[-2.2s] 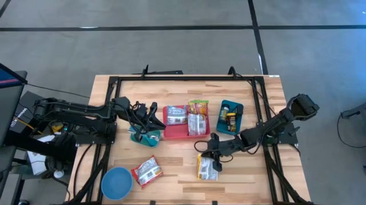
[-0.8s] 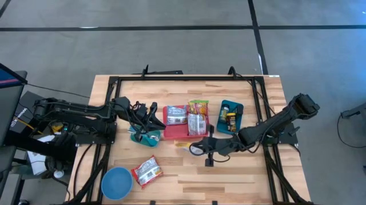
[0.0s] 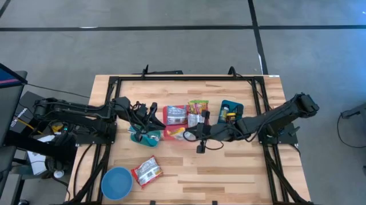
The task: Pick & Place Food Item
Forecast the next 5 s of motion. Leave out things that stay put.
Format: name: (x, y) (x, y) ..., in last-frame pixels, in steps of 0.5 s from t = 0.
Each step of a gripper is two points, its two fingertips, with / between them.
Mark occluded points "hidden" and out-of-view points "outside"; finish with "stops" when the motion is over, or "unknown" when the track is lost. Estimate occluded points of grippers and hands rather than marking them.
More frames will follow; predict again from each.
yellow and silver snack packet: (180, 133) (183, 129) (183, 122) (181, 121) (180, 121) (180, 122) (179, 123) (180, 126) (180, 128) (178, 125) (177, 122)
robot's right gripper: (186, 129)/(186, 129) (186, 120)/(186, 120) (185, 118)/(185, 118) (183, 120)/(183, 120) (182, 124)/(182, 124) (179, 121)/(179, 121) (178, 118)/(178, 118) (181, 121)/(181, 121) (177, 121)/(177, 121) (176, 118)/(176, 118) (176, 116)/(176, 116)

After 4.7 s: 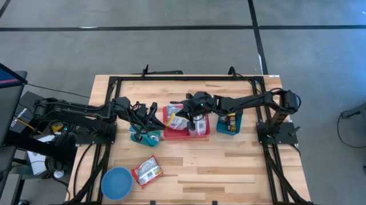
robot's left gripper: (166, 127)/(165, 129) (166, 127)/(165, 129) (166, 127)/(165, 129) (166, 127)/(165, 129) (167, 127)/(166, 128) (172, 123)/(172, 123) (173, 125)/(173, 125) (174, 120)/(174, 120) (173, 113)/(173, 113) stops
robot's right gripper: (176, 115)/(176, 115) (176, 115)/(176, 115) (177, 108)/(178, 105) (182, 113)/(182, 113) (187, 122)/(187, 122) (190, 115)/(190, 115) (196, 112)/(196, 112) (195, 109)/(195, 109) stops

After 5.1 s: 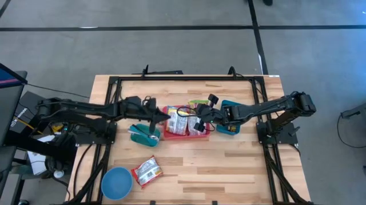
robot's left gripper: (171, 117)/(171, 117) (161, 144)/(160, 144) (151, 162)/(151, 162) (150, 154)/(150, 154) (139, 156)/(139, 156) (136, 162)/(136, 162) (140, 168)/(140, 168) (147, 168)/(147, 168) (156, 164)/(156, 164) (145, 166)/(145, 166) (143, 165)/(143, 165)

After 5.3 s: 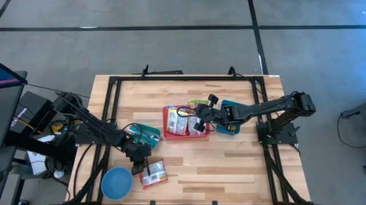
robot's left gripper: (144, 167)/(144, 167) (151, 165)/(151, 165) (146, 162)/(146, 162) (142, 164)/(142, 164) (145, 164)/(145, 164) (140, 162)/(140, 162) (140, 162)/(141, 165) (140, 166)/(141, 168) (142, 165)/(143, 168) (143, 168)/(144, 171) (142, 169)/(143, 170)

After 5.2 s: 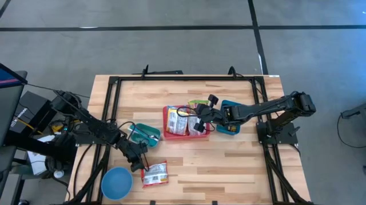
red and silver snack packet: (154, 174) (155, 175) (159, 177) (161, 177) (161, 164) (169, 148) (174, 134) (176, 115) stops
robot's left gripper: (143, 169)/(143, 170) (143, 170)/(143, 170) (147, 172)/(147, 172) (151, 174)/(151, 174) (159, 165)/(159, 165) (166, 148)/(166, 148) (169, 128)/(169, 128) (169, 112)/(169, 112) stops
robot's right gripper: (195, 109)/(195, 109) (195, 109)/(195, 109) (195, 109)/(195, 109) (195, 109)/(195, 109) (195, 109)/(195, 109) (195, 109)/(195, 109) (194, 109)/(194, 109) (193, 107)/(193, 107) (188, 114)/(188, 114) (186, 118)/(187, 115) (184, 123)/(187, 114)

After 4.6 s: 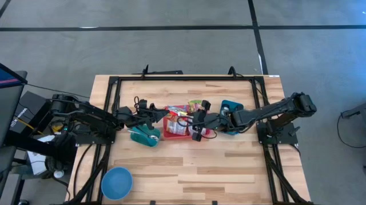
robot's left gripper: (169, 111)/(169, 111) (170, 110)/(170, 110) (170, 112)/(170, 112) (170, 112)/(170, 112) (170, 112)/(170, 112) (170, 112)/(170, 112) (171, 113)/(171, 114) (171, 111)/(170, 115) (172, 111)/(170, 116) (172, 115)/(170, 121) (172, 120)/(168, 127)

